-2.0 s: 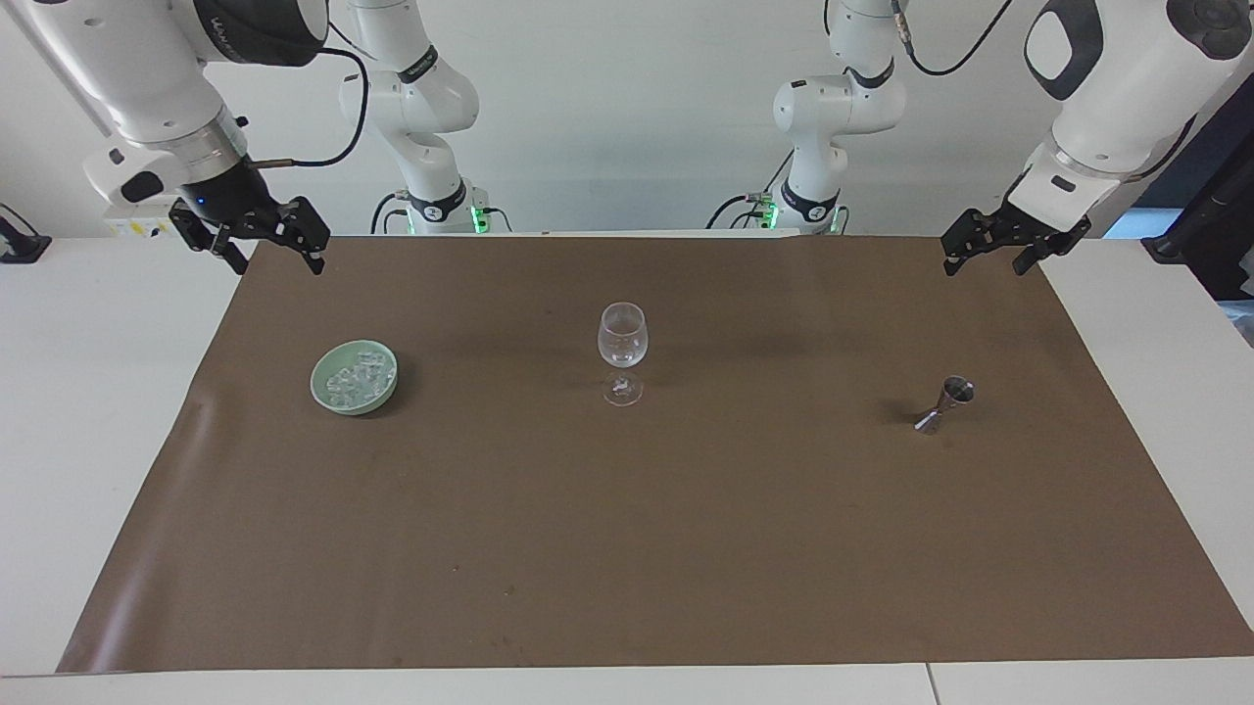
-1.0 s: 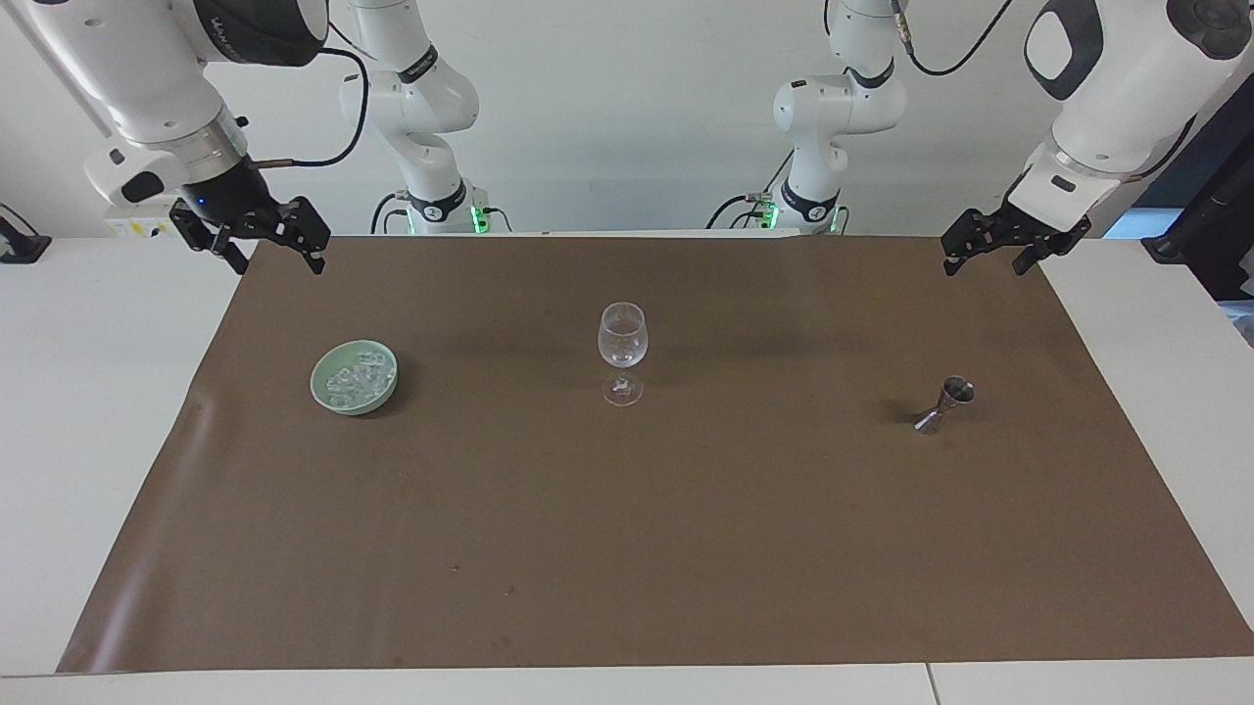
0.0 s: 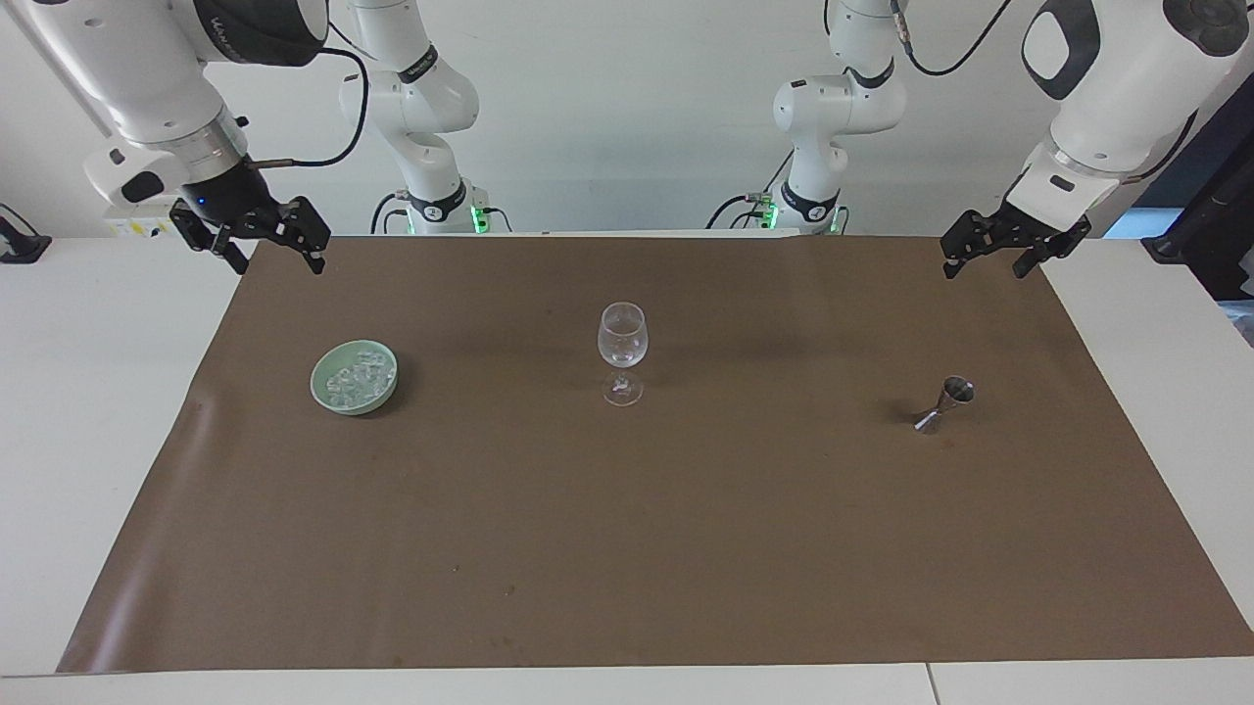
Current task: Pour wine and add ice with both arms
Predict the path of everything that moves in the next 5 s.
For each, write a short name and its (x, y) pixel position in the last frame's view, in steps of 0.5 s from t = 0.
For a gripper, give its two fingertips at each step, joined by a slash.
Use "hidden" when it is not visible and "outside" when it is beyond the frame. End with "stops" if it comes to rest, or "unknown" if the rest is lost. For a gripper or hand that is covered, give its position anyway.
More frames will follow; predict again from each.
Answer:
robot's left gripper: (953, 273)/(1018, 272) (973, 308)/(1039, 307) (975, 401)/(1039, 399) (969, 406)/(1030, 401) (968, 407)/(996, 371) (1008, 428)/(996, 377) (1036, 433)/(1009, 384) (1002, 422)/(966, 377) (990, 412)/(948, 373) (967, 426)/(922, 390) (963, 432)/(918, 398)

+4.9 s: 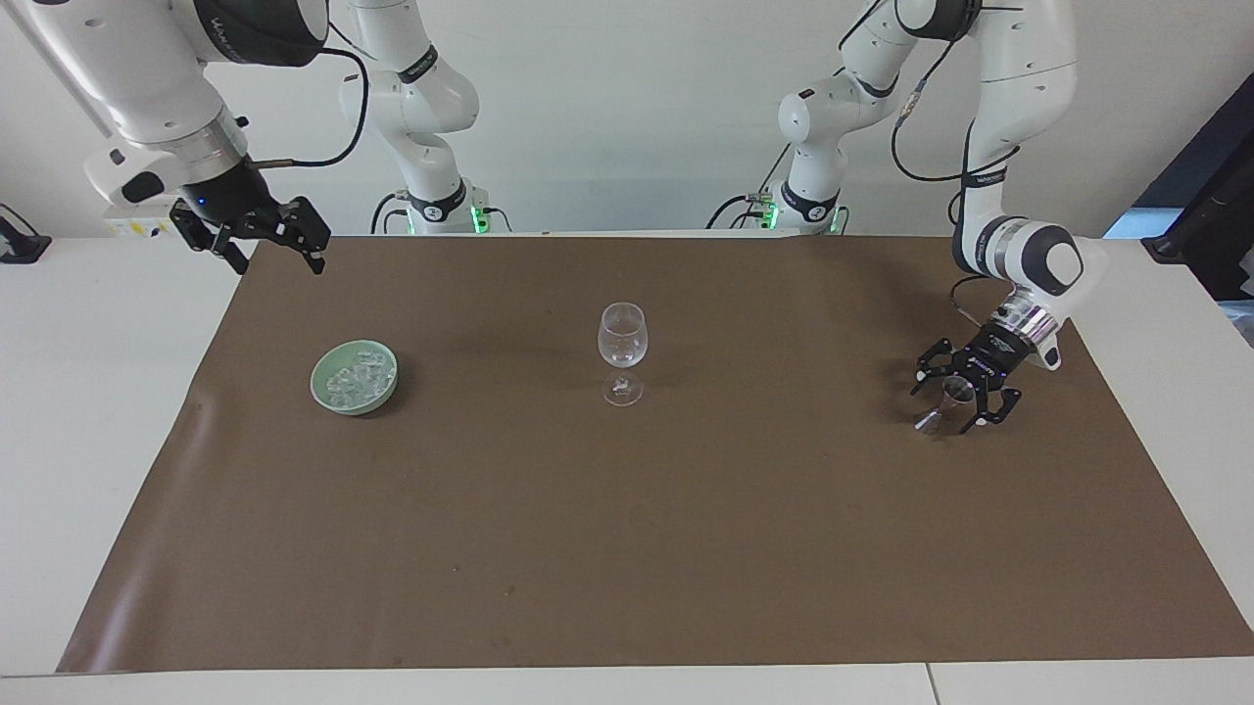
metal jigger: (944, 405) (945, 405) (949, 400) (954, 380) (906, 355) (822, 346) (743, 330) (693, 317) (679, 321) stops
robot's left gripper: (963, 432)/(917, 397) (948, 427)/(931, 414) (952, 424)/(941, 416) (957, 400)/(945, 391) (900, 374)/(889, 364) (818, 367)/(808, 356) (734, 346)/(727, 336) (691, 338)/(686, 329) (678, 341)/(676, 332) (667, 340)/(667, 332) (675, 345)/(676, 338)

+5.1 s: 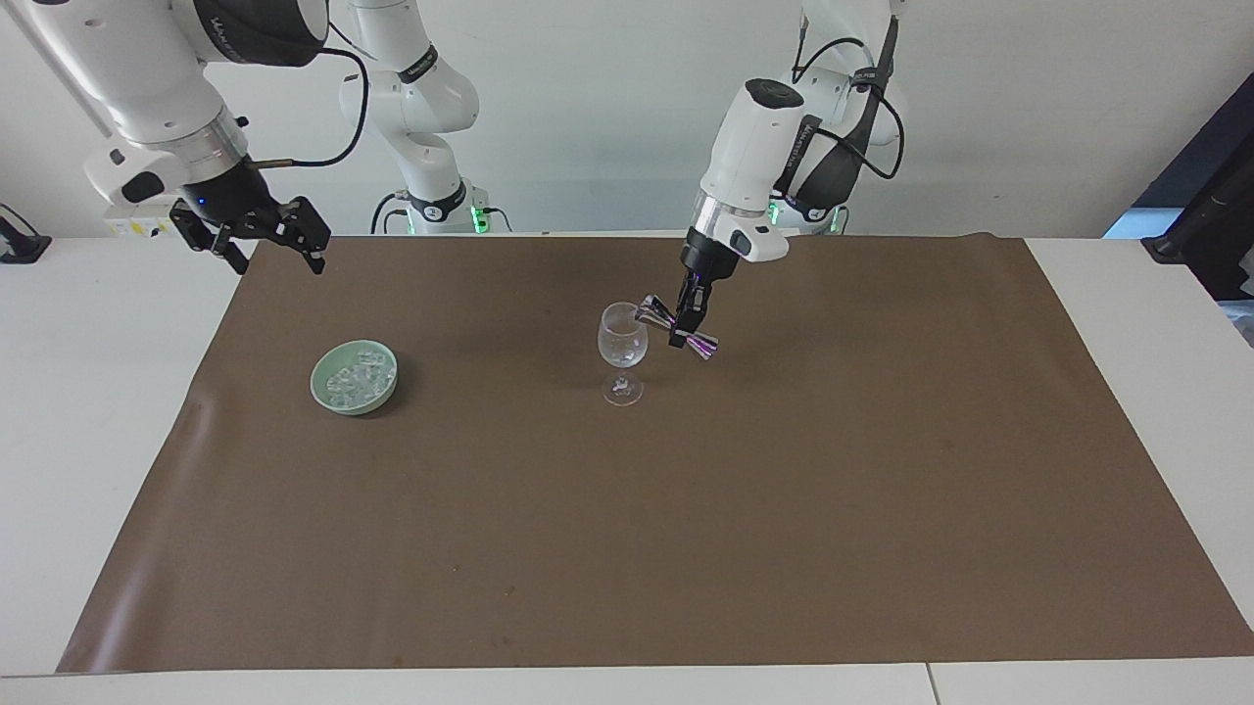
metal jigger: (676, 327) (667, 325) (668, 331) (665, 317) (668, 307) (668, 302) (683, 307) (718, 343) (784, 368) (887, 382) (953, 393)
robot's left gripper: (676, 346)/(677, 339) (666, 343)/(667, 336) (670, 349)/(672, 342) (666, 337)/(670, 330) (666, 322)/(670, 315) (674, 320)/(678, 314) (686, 324)/(688, 317) (723, 362)/(719, 354) (771, 386)/(765, 376) (887, 404)/(877, 394) (969, 414)/(957, 405)
robot's right gripper: (245, 269)/(317, 269) (245, 269)/(317, 269) (245, 269)/(317, 269) (245, 269)/(317, 269) (245, 269)/(317, 269) (245, 269)/(317, 269) (245, 269)/(317, 269) (219, 266)/(289, 269) (239, 272)/(309, 269) (292, 343)/(357, 334) (310, 374)/(370, 363)

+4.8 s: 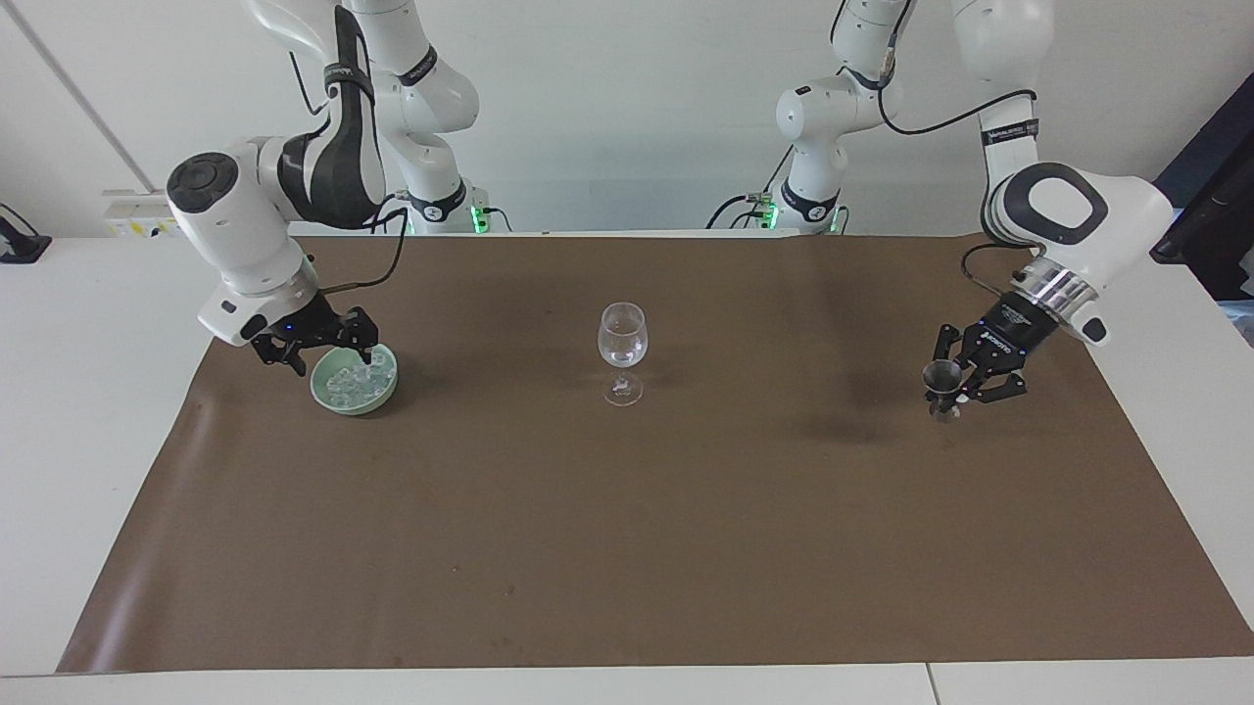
metal jigger: (943, 390) (970, 399) (981, 405) (961, 405) stops
robot's left gripper: (943, 411)/(932, 401) (971, 421)/(958, 412) (983, 425)/(970, 419) (961, 424)/(949, 417) (969, 425)/(946, 414) (991, 422)/(937, 396) (981, 406)/(934, 374) (1032, 391)/(995, 356) (1062, 408)/(1034, 371) (976, 410)/(984, 375) (919, 373)/(960, 353)
robot's right gripper: (305, 371)/(366, 361) (317, 372)/(374, 361) (335, 380)/(369, 372) (343, 384)/(376, 376) (339, 381)/(370, 373) (337, 380)/(372, 371) (341, 381)/(373, 371) (349, 379)/(369, 373) stops

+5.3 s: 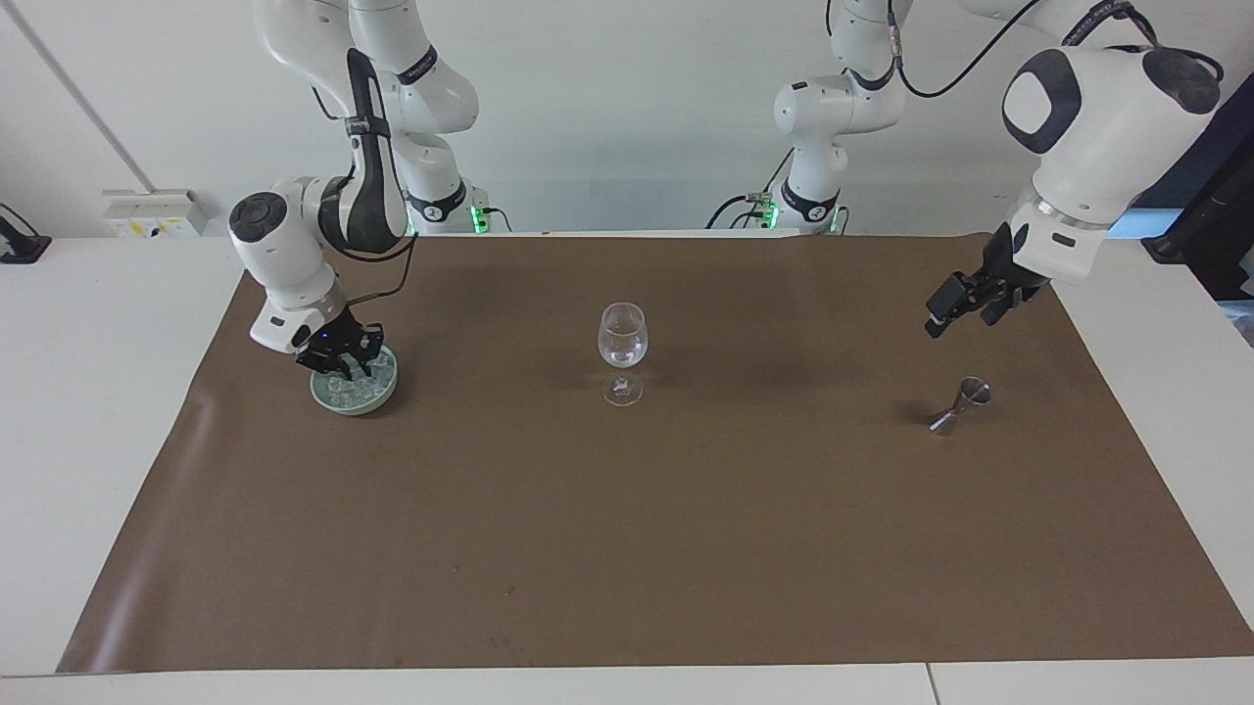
clear ice cube: (359, 372) (373, 351) (406, 322) (514, 285) (612, 292) (624, 307) (620, 310) (619, 311) (622, 337) (623, 351) (623, 352)
robot's left gripper: (938, 328)/(990, 317) (945, 282)/(1005, 274) stops
robot's right gripper: (352, 378)/(367, 374) (337, 369)/(353, 364) (389, 328)/(406, 324) (506, 276)/(524, 274) (620, 295)/(637, 294) (616, 312)/(633, 311) (613, 313)/(629, 312) (611, 312)/(627, 311) (610, 315)/(632, 313) (609, 302)/(636, 300) (540, 294)/(578, 291)

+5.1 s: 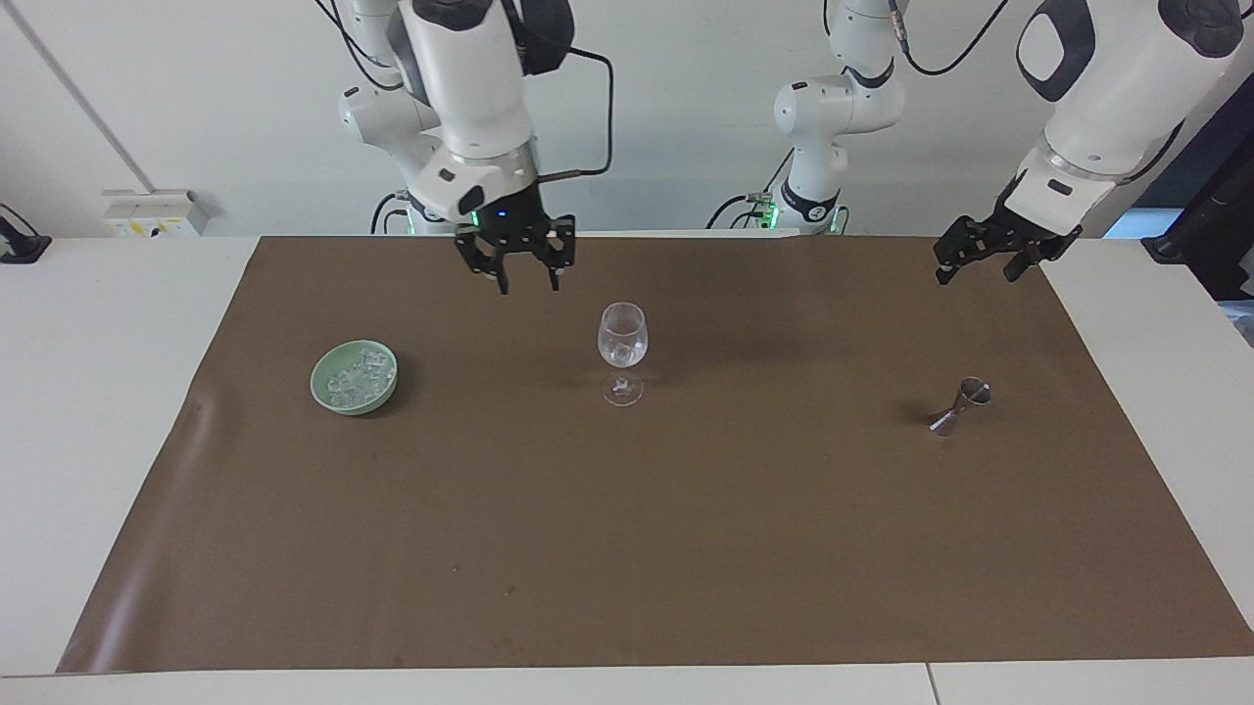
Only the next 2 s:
robot's right gripper: (508, 290)/(552, 286) (335, 274)/(407, 272) (293, 266)/(363, 270) (282, 270)/(354, 275) (265, 271)/(336, 276)

